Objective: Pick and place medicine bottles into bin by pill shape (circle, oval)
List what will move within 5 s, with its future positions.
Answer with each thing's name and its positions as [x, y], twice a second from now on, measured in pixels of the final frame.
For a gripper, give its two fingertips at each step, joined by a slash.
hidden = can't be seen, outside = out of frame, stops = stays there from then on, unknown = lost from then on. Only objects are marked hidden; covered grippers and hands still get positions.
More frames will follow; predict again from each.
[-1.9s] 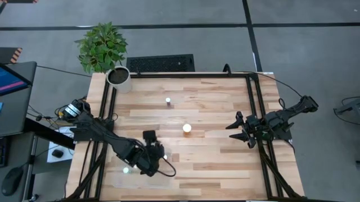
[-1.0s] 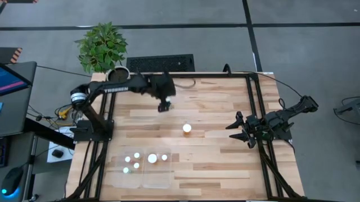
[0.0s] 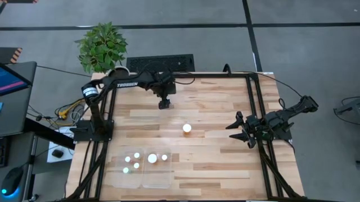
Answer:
left gripper: [169, 91]/[169, 105] [169, 93]/[168, 105] [169, 95]/[168, 105] [169, 98]/[168, 103] [169, 98]/[168, 103] [169, 97]/[169, 102] [161, 123]/[161, 127] [153, 148]/[153, 152] [150, 162]/[150, 167] [152, 166]/[152, 171] [152, 166]/[152, 171]

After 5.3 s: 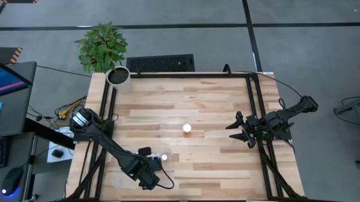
left gripper: [152, 166]/[152, 171] [152, 167]/[152, 172] [152, 166]/[153, 174] [152, 164]/[154, 176] [168, 146]/[166, 162] [184, 124]/[180, 141] [190, 115]/[185, 132] [190, 120]/[184, 136] [188, 123]/[184, 135] [188, 127]/[185, 135] [188, 131]/[185, 139]

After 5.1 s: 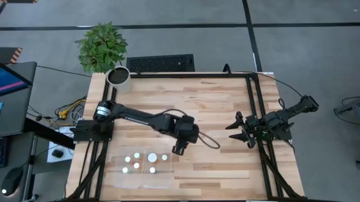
left gripper: [188, 132]/[184, 140] [179, 148]/[176, 156] [166, 166]/[165, 175] [161, 171]/[162, 179] [162, 169]/[162, 178] [163, 168]/[162, 177] [163, 168]/[163, 176] [163, 167]/[163, 178] [164, 163]/[163, 178] [161, 146]/[162, 163] [153, 129]/[155, 144]

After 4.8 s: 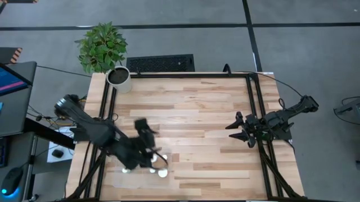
left gripper: [159, 133]/[161, 149] [146, 125]/[148, 138] [139, 120]/[140, 130] [137, 120]/[137, 130] [138, 122]/[136, 133] [136, 132]/[132, 144] [134, 142]/[126, 153] [132, 146]/[123, 156] stops
right gripper: [225, 128]/[228, 136] [229, 125]/[233, 133] [232, 118]/[235, 127] [231, 117]/[233, 125] [228, 124]/[231, 133] [226, 128]/[230, 136] stops

